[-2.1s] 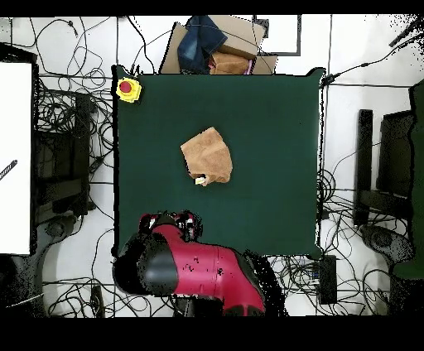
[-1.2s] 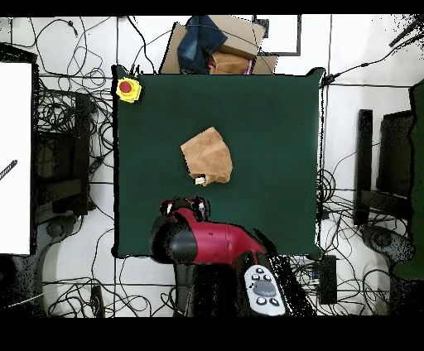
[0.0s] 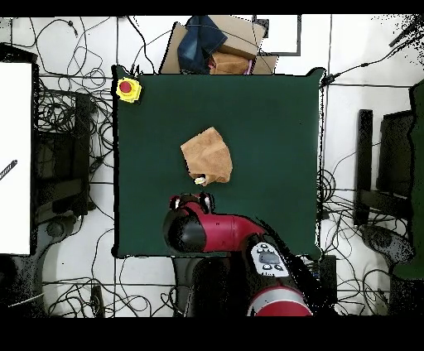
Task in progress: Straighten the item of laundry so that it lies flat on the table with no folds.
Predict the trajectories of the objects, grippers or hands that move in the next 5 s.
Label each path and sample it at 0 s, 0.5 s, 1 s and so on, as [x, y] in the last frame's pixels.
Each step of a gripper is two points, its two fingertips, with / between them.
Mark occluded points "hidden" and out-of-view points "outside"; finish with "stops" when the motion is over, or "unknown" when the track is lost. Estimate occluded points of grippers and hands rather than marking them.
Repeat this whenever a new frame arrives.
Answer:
gripper: [188, 193]/[200, 191] [195, 170]/[207, 169] [204, 151]/[216, 151] [215, 155]/[226, 155] [218, 162]/[229, 162] [218, 165]/[229, 164] [212, 163]/[223, 163] [211, 163]/[222, 162] [214, 162]/[220, 162] [216, 162]/[216, 162] [215, 164]/[215, 164]

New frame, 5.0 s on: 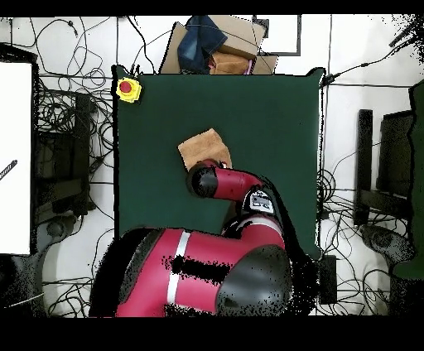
gripper: [215, 164]/[215, 164] [215, 165]/[215, 165] [212, 165]/[223, 165] [211, 167]/[222, 167] [206, 174]/[216, 179] [207, 188]/[214, 197] [209, 185]/[216, 194] [212, 173]/[219, 183] [215, 170]/[222, 179] [211, 166]/[218, 175] [204, 162]/[210, 171]

